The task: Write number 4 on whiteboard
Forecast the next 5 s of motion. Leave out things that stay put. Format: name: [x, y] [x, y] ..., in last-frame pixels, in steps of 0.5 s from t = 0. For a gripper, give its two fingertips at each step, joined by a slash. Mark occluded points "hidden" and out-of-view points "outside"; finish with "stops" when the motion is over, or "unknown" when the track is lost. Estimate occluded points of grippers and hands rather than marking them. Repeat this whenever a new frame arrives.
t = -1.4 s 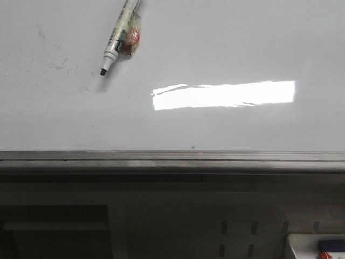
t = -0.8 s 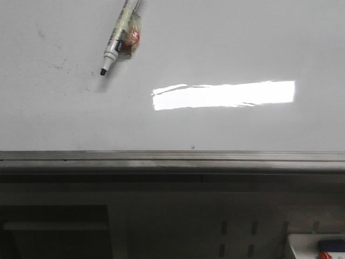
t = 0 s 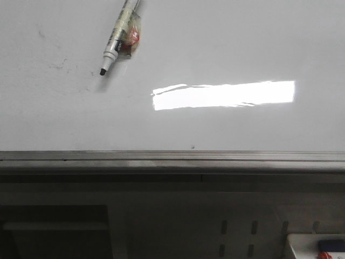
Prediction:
white marker with taped red magnet: [124, 26] [124, 26] [124, 26] [124, 26] [124, 26] [124, 33] [123, 52] [132, 65] [170, 53] [170, 51] [165, 57]
left gripper: outside outside outside outside outside [115, 51]/[87, 50] [103, 82]/[87, 65] [97, 108]/[92, 76] [110, 111]/[110, 64] [112, 108]/[112, 61] [107, 114]/[108, 67]
right gripper: outside outside outside outside outside outside outside outside outside [135, 45]/[155, 36] [128, 67]/[146, 51]

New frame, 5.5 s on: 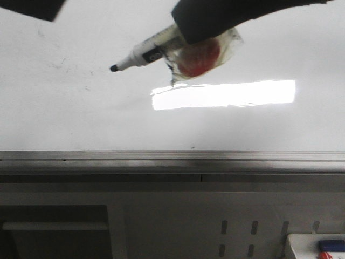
white marker with taped red magnet: [206, 31] [240, 16] [227, 27] [199, 71] [229, 78] [274, 73] [264, 25] [235, 8] [222, 20] [223, 75] [230, 114]
right gripper: [181, 29]/[193, 24] [225, 15]/[233, 10] [214, 25]/[222, 21] [184, 70]/[192, 64] [214, 76]/[222, 70] [259, 70]/[268, 65] [253, 23]/[261, 18] [225, 7]/[233, 2] [211, 19]/[220, 13] [210, 75]/[218, 69] [215, 114]/[224, 107]

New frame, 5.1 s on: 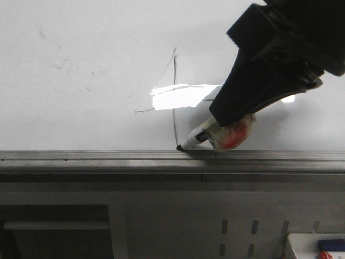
white marker with taped red magnet: [231, 118] [226, 0] [202, 0] [178, 0] [161, 0] [163, 2] [131, 18] [87, 50] [80, 52] stops
left gripper: outside outside outside outside [111, 21]/[121, 6] [131, 31]/[130, 5] [132, 49]/[126, 27] [89, 76]/[93, 43] [91, 73]/[93, 40] [47, 3]/[1, 23] outside

